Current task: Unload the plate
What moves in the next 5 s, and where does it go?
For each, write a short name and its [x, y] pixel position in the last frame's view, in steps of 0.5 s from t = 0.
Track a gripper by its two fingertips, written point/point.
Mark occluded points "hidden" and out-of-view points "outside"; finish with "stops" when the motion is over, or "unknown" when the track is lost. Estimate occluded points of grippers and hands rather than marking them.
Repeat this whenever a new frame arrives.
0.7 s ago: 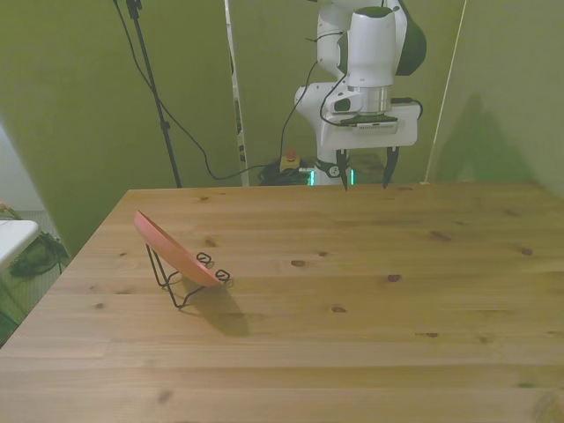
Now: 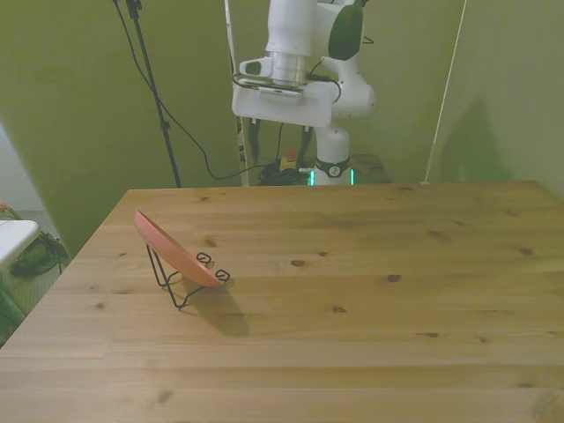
orange plate: [177, 250] [177, 250] [177, 250] [177, 250] [177, 250] [177, 250] [175, 252] [187, 246] [224, 226] [339, 246] [328, 262]
gripper: [258, 161]/[294, 167] [187, 164]/[226, 175] [149, 152]/[190, 168] [115, 192]/[158, 206] [107, 206]/[151, 219] [102, 213]/[146, 226] [123, 225]/[144, 230] [130, 225]/[138, 227] [167, 198]/[167, 198] [286, 231]/[286, 231] [275, 264]/[275, 264]

